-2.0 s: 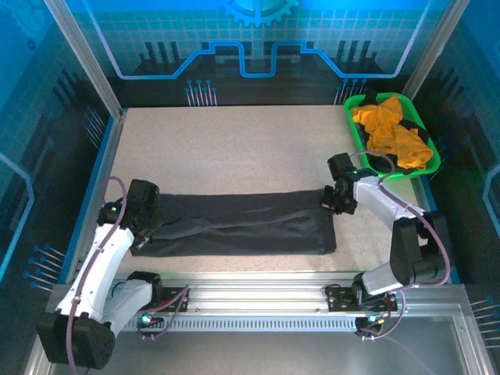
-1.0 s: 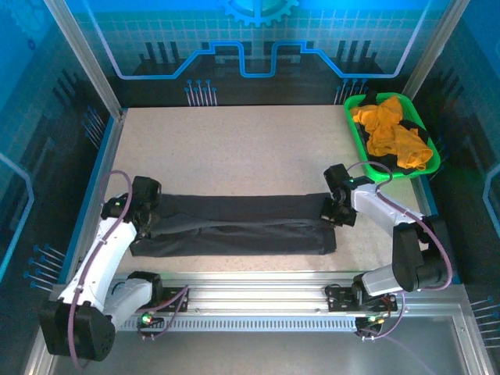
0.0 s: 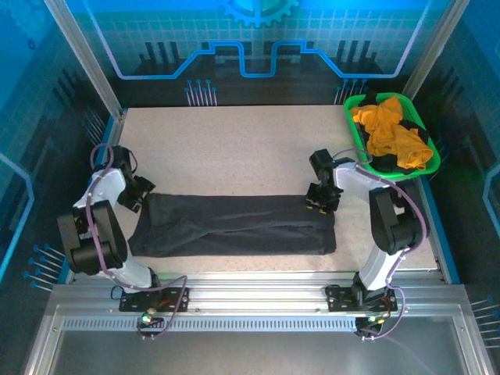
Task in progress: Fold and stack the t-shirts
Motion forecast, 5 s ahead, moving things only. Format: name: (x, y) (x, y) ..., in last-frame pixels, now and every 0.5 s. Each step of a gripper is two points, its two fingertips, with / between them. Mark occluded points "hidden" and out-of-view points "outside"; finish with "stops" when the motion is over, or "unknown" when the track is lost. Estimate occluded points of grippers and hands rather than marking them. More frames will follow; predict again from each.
dark gray t-shirt: (235, 226) (237, 213) (239, 199) (238, 186) stops
robot's left gripper: (140, 206)/(149, 193) (143, 202)/(144, 202) (151, 174)/(151, 174) (148, 174)/(154, 161) (187, 182)/(197, 177) (192, 187)/(192, 187) (202, 212)/(204, 209) (191, 206)/(197, 198) (181, 200)/(187, 194) (186, 228)/(190, 225) (195, 217)/(202, 209)
robot's right gripper: (312, 207)/(320, 210) (315, 206)/(324, 210) (314, 168)/(322, 173) (309, 156)/(322, 162) (265, 168)/(276, 172) (265, 167)/(276, 170) (266, 171)/(276, 175) (267, 178)/(277, 182) (265, 179)/(274, 183) (264, 181)/(274, 185) (261, 182)/(271, 186)

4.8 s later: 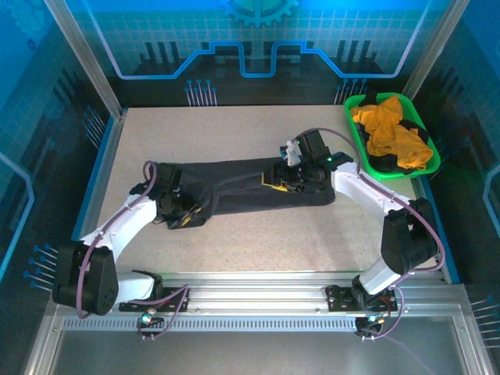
robot's left gripper: (189, 217)/(198, 210) (203, 218)/(208, 213) (211, 217)/(211, 216) (206, 218)/(213, 211) (167, 194)/(172, 189) (163, 198)/(169, 192) (169, 197)/(173, 193) (168, 191)/(168, 191) (164, 174)/(164, 174) (163, 177)/(163, 176) (150, 179)/(161, 171)
robot's right gripper: (262, 182)/(272, 186) (261, 182)/(271, 186) (262, 182)/(271, 186) (261, 183)/(271, 187) (259, 183)/(268, 186) (256, 179)/(265, 183) (253, 177)/(262, 181) (253, 177)/(262, 181) (254, 179)/(263, 182) (258, 187)/(268, 191) (288, 174)/(296, 178)

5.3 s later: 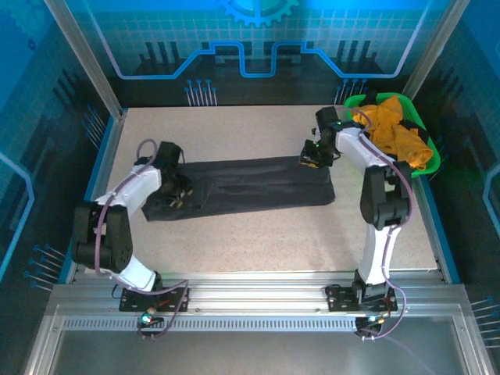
dark gray t-shirt: (238, 186) (252, 184) (264, 184) (270, 185) (272, 186) (271, 186) (267, 189) (262, 189) (261, 172) (261, 165) (261, 164)
robot's left gripper: (180, 201)/(187, 194) (191, 208)/(198, 200) (233, 146)/(240, 138) (237, 139)/(248, 129) (230, 230)/(244, 221) (248, 262)/(262, 255) (252, 258)/(252, 258) (242, 265)/(242, 264) (240, 207)/(240, 207) (238, 171)/(239, 171) (229, 172)/(238, 160)
robot's right gripper: (303, 163)/(308, 165) (314, 188)/(322, 189) (297, 236)/(307, 238) (284, 219)/(297, 226) (308, 245)/(323, 250) (307, 248)/(316, 250) (297, 250)/(298, 251) (294, 258)/(295, 259) (292, 213)/(293, 213) (284, 173)/(284, 174) (278, 153)/(291, 161)

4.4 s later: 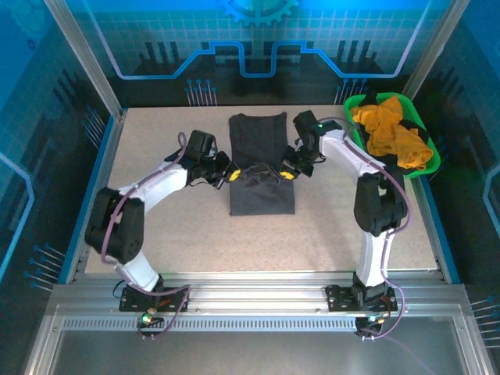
dark gray t-shirt: (261, 165) (261, 164) (260, 164) (260, 163) (257, 147) (255, 175) (253, 189) (253, 180) (253, 174) (247, 168) (232, 161)
robot's left gripper: (238, 173)/(238, 173) (233, 172)/(240, 160) (223, 214)/(230, 200) (235, 208)/(237, 204) (237, 164)/(237, 164) (227, 210)/(227, 210) (223, 237)/(223, 236) (224, 170)/(224, 170) (217, 158)/(223, 145) (251, 202)/(259, 183) (270, 194)/(271, 182)
robot's right gripper: (284, 176)/(284, 176) (275, 156)/(286, 163) (288, 192)/(301, 200) (284, 202)/(293, 209) (282, 169)/(282, 170) (286, 208)/(287, 208) (287, 233)/(288, 234) (280, 162)/(280, 163) (273, 137)/(282, 147) (296, 161)/(306, 171) (306, 167)/(315, 178)

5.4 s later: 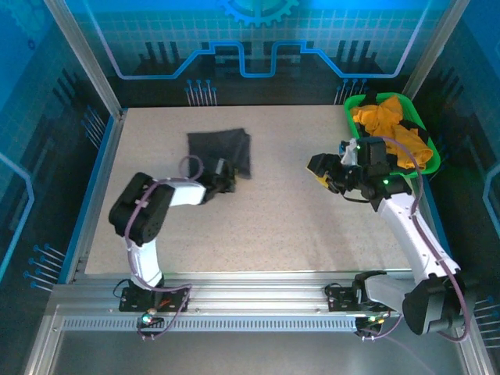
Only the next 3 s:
dark gray t-shirt: (220, 155) (159, 131) (155, 134) stops
robot's left gripper: (234, 173)/(234, 172) (173, 140)/(173, 139) (163, 150)/(166, 144) (167, 141)/(176, 117) (140, 196)/(167, 181) (147, 196)/(173, 188) (149, 189)/(175, 183)
robot's right gripper: (307, 166)/(316, 176) (297, 158)/(306, 167) (283, 149)/(292, 158) (286, 127)/(301, 142) (327, 161)/(355, 170) (332, 195)/(361, 195) (329, 176)/(356, 175)

